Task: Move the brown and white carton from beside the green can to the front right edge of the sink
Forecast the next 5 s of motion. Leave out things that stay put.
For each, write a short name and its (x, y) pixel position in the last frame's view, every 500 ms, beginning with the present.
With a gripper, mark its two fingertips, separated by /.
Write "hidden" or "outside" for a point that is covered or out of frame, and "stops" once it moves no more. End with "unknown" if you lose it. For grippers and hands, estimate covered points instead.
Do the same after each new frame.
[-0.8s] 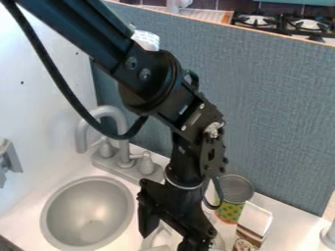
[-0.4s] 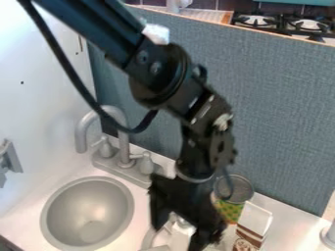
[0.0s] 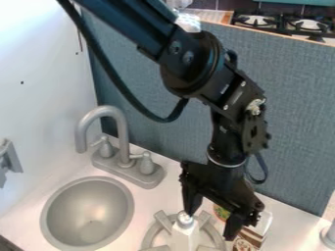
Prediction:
brown and white carton: (252, 232) (254, 231) (257, 229) (257, 231) (227, 235) (189, 239) (151, 244) (119, 244) (101, 242) (106, 238) (109, 243)
black robot gripper: (189, 214)/(229, 239) (212, 213)/(251, 235) (235, 213)/(274, 232) (242, 219)/(280, 238) (210, 228)/(249, 244) (171, 237)/(210, 247) (132, 246)/(172, 249) (101, 244)/(137, 249) (85, 237)/(116, 249) (90, 230)/(119, 246) (93, 241)/(125, 249)

